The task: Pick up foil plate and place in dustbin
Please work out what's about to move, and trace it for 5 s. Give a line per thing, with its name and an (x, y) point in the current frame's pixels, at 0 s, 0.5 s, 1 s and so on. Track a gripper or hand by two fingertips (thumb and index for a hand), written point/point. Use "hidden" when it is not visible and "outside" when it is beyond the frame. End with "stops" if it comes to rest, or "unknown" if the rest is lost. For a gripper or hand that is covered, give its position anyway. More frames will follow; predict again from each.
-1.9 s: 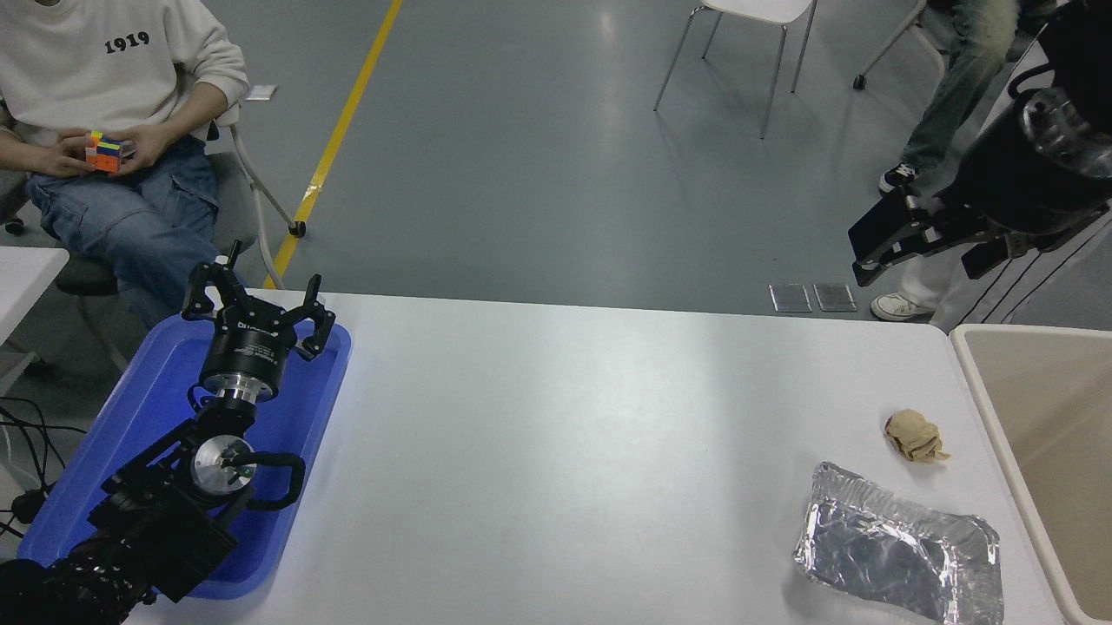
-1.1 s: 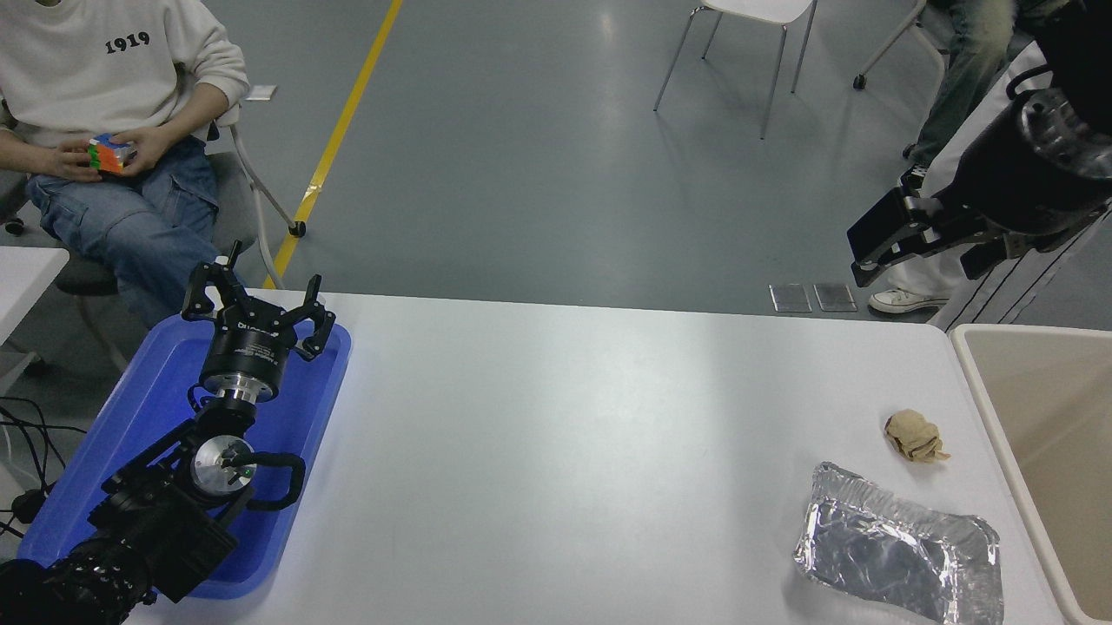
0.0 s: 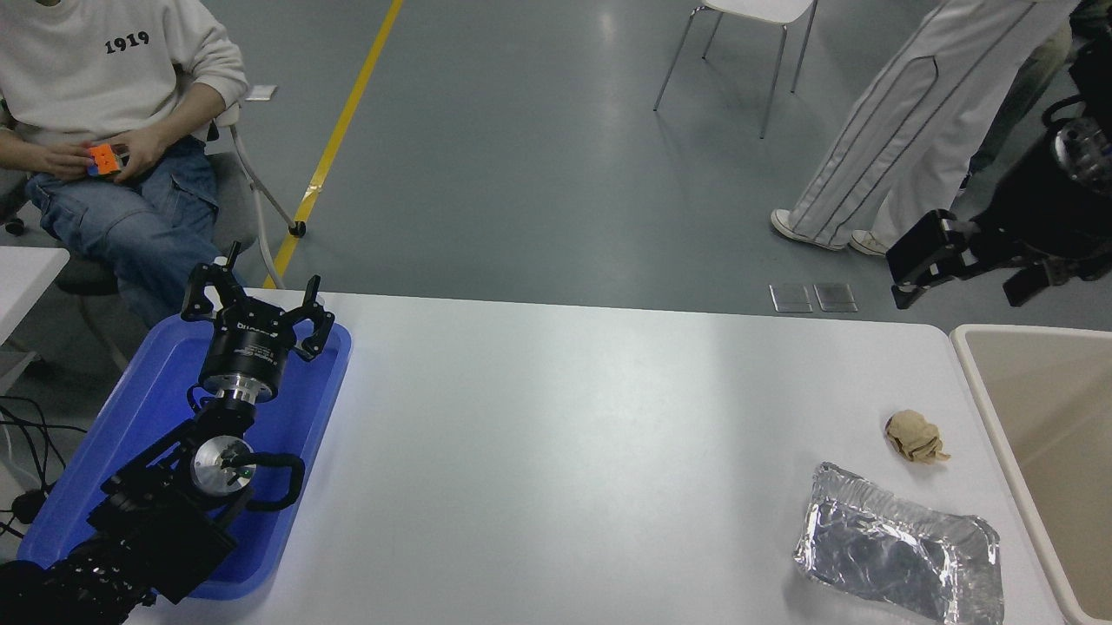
aluminium foil tray: (898, 547) (898, 547) (898, 547) (898, 547) (898, 547) (898, 547) (893, 545) (892, 539) (900, 536) (913, 518) (937, 449)
robot's right gripper: (910, 295)/(1016, 294) (991, 375)/(1103, 387) (999, 505)/(1108, 529) (978, 530)/(1072, 560) (975, 552)/(1064, 586) (965, 570)/(1048, 607) (973, 601)/(973, 602) (966, 602)/(966, 602) (985, 601)/(985, 601) (1005, 578)/(1005, 578) (1030, 516)/(1030, 516)

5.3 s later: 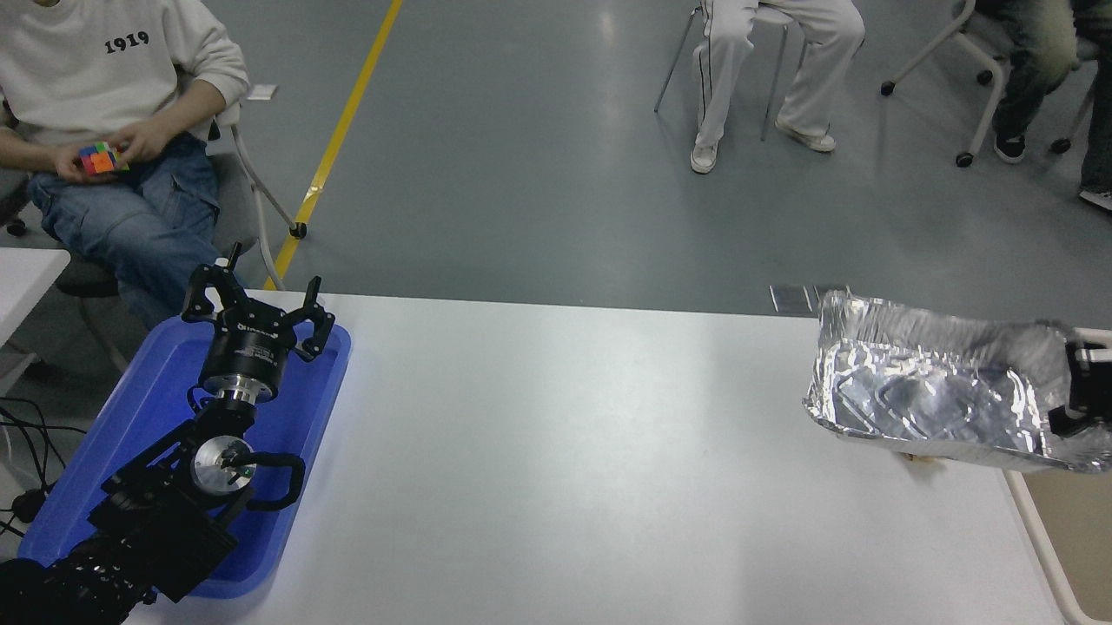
aluminium foil tray: (959, 382) (987, 296) (1070, 302) (1098, 305) (1108, 334) (1110, 370) (1110, 389) (1109, 401) (1106, 410) (1088, 475) (1076, 519)
multicoloured puzzle cube: (101, 158) (104, 155) (108, 151) (105, 152) (104, 150) (106, 152) (110, 157) (119, 158) stops
left hand: (80, 149)/(96, 177) (87, 148)/(102, 172) (90, 148)/(108, 170) (86, 149)/(101, 174) (85, 149)/(103, 171) (84, 149)/(104, 170) (89, 148)/(106, 166) (101, 148)/(117, 165) stops
right hand: (108, 139)/(122, 158) (116, 141)/(122, 167) (120, 139)/(118, 163) (120, 137)/(114, 160) (118, 138)/(122, 164) (114, 136)/(119, 165) (126, 140)/(129, 166) stops
robot's right gripper: (1063, 427)/(1063, 427) outside outside outside outside outside outside outside outside outside outside

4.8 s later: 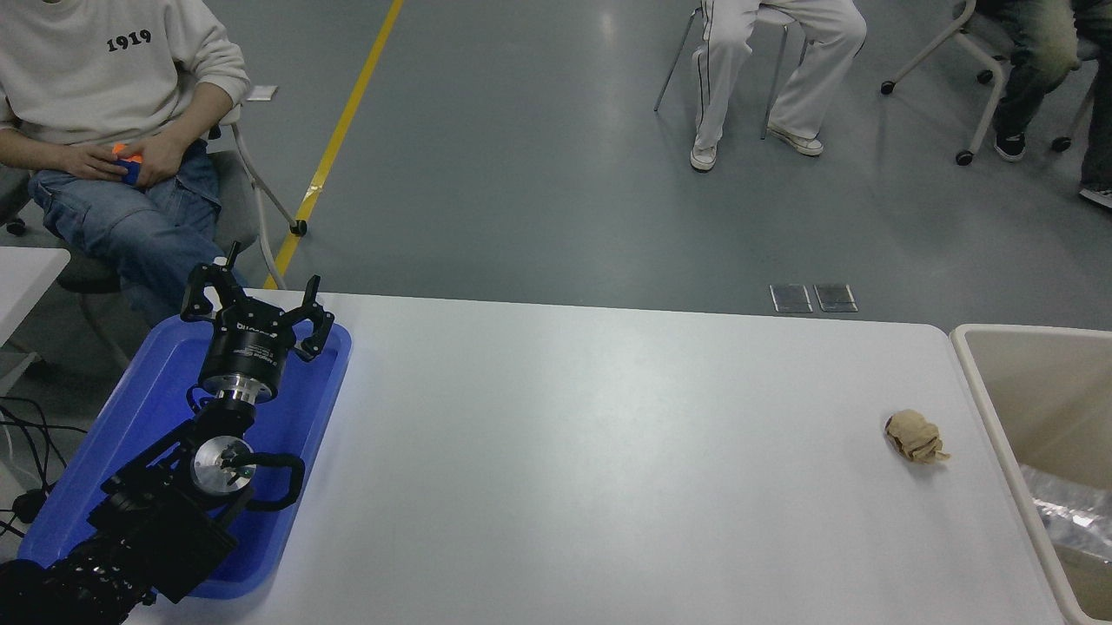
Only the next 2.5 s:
multicoloured puzzle cube: (125, 161) (115, 153) stops
left hand: (111, 151)/(127, 170) (94, 146)/(110, 160) (89, 142)/(101, 163) (85, 128)/(92, 141) (88, 135)/(95, 149) (92, 141)/(103, 153)
right hand: (125, 149)/(139, 175) (118, 134)/(132, 167) (123, 134)/(115, 158) (112, 126)/(127, 152) stops
robot's right gripper: outside outside outside (1094, 430)/outside (1039, 425)/outside (967, 337)/(1071, 353)

